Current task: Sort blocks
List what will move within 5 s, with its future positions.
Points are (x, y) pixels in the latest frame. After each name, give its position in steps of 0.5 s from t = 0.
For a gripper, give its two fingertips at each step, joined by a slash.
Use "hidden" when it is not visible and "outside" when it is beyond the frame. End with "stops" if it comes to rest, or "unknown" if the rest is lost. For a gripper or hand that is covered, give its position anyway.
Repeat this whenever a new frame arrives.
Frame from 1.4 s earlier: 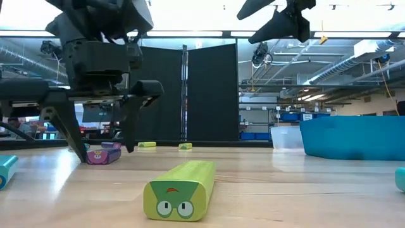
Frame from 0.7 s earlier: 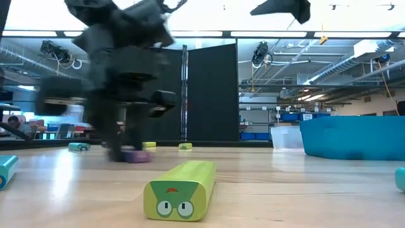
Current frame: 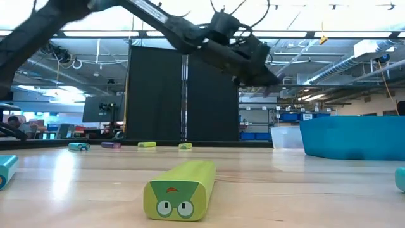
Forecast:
robot's left gripper: (277, 85)/(281, 83) (288, 102)/(292, 99) (282, 106)/(295, 96) (272, 87)/(278, 84) (235, 62)/(235, 62) (165, 47)/(165, 47) (153, 48)/(154, 48) (155, 45)/(155, 44) (150, 31)/(150, 30) (141, 23)/(140, 22) (140, 25)/(140, 24)
robot's right gripper: outside outside outside outside outside (202, 59)/(209, 66) (181, 120)/(194, 124) (175, 133)/(195, 135) (171, 132)/(189, 136) (132, 74)/(144, 88) (163, 108)/(180, 118)

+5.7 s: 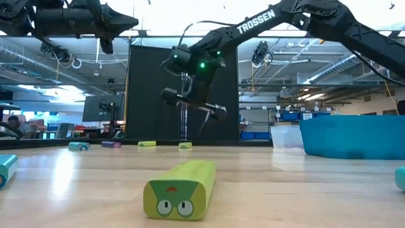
robot's right gripper: (172, 126)/(198, 135) (177, 133)/(204, 139) (178, 134)/(205, 139) (176, 134)/(203, 139) (152, 115)/(178, 124) (148, 104)/(170, 116) (157, 111)/(181, 119) (145, 120)/(168, 125) (147, 109)/(169, 116) (167, 121)/(191, 128) (178, 127)/(204, 132)

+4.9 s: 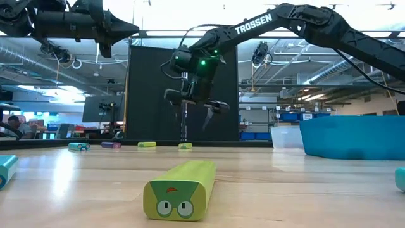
lime green block: (185, 146) (185, 146) (185, 146) (187, 146) (188, 146) (188, 146) (188, 146) (186, 146) (182, 135) (207, 81) (240, 18)
robot's left gripper: (140, 30)/(140, 29) (140, 29)/(140, 28) (140, 29)/(140, 28) (140, 30)/(140, 29) (141, 31)/(141, 31) (141, 34)/(141, 33) (141, 34)/(141, 33) (141, 34)/(141, 33) (141, 34)/(141, 33) (141, 39)/(141, 39) (141, 47)/(141, 46)
robot's right gripper: (177, 126)/(202, 131) (176, 126)/(203, 130) (162, 112)/(189, 117) (154, 133)/(180, 137) (156, 131)/(183, 134) (168, 140)/(196, 141) (173, 150)/(198, 151) (180, 152)/(189, 153) (178, 145)/(186, 146) (190, 72)/(199, 72) (238, 12)/(247, 15)

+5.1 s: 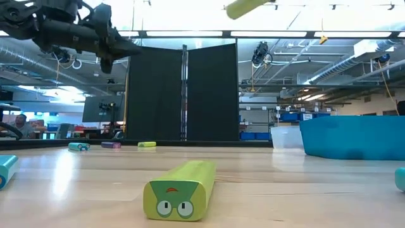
lime green block with face: (182, 189) (182, 189) (182, 189) (182, 189) (182, 189) (192, 190) (212, 187) (257, 168) (336, 110) (400, 56) hidden
robot's left gripper: (143, 51)/(143, 51) (156, 67)/(156, 66) (153, 78)/(151, 75) (131, 102)/(99, 97) (164, 113)/(104, 121) (229, 161)/(162, 187) (230, 198)/(165, 222) (225, 213)/(197, 223) (395, 34)/(399, 30) outside outside
robot's right gripper: outside/(270, 4) outside outside outside outside outside outside outside outside outside outside

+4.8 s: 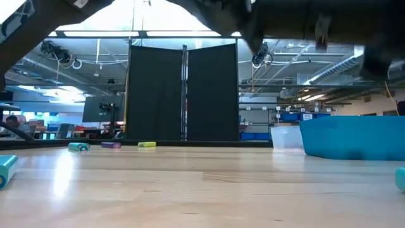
robot's left gripper: outside outside outside (159, 32)/(156, 23) (118, 52)/(116, 47) (104, 74)/(103, 73) (106, 72)/(105, 71) (110, 67)/(108, 65) (110, 21)/(106, 12) (109, 15)/(105, 5) (109, 14)/(106, 4)
robot's right gripper: outside outside outside outside outside/(305, 8) outside/(382, 29) outside/(285, 55) outside/(79, 49) outside outside outside

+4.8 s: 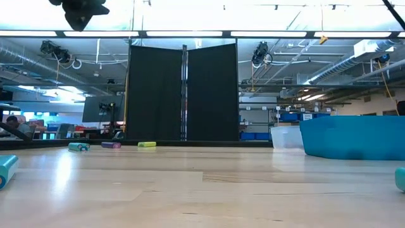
teal block: (401, 179) (401, 179) (401, 179) (401, 179) (401, 179) (401, 179) (402, 179) (404, 179) hidden hidden (276, 101)
robot's left gripper: (110, 13)/(106, 3) (110, 14)/(107, 5) (111, 14)/(107, 6) (112, 12)/(108, 4) (113, 11)/(109, 2) (113, 13)/(111, 3) (119, 21)/(118, 11) (124, 24)/(124, 14) (124, 24)/(124, 14) (124, 24)/(124, 14) (117, 35)/(117, 26)
robot's right gripper: outside outside outside (394, 67)/outside (399, 11)/(308, 70) outside/(346, 109) outside outside outside outside/(404, 197) (247, 88)/(234, 88)

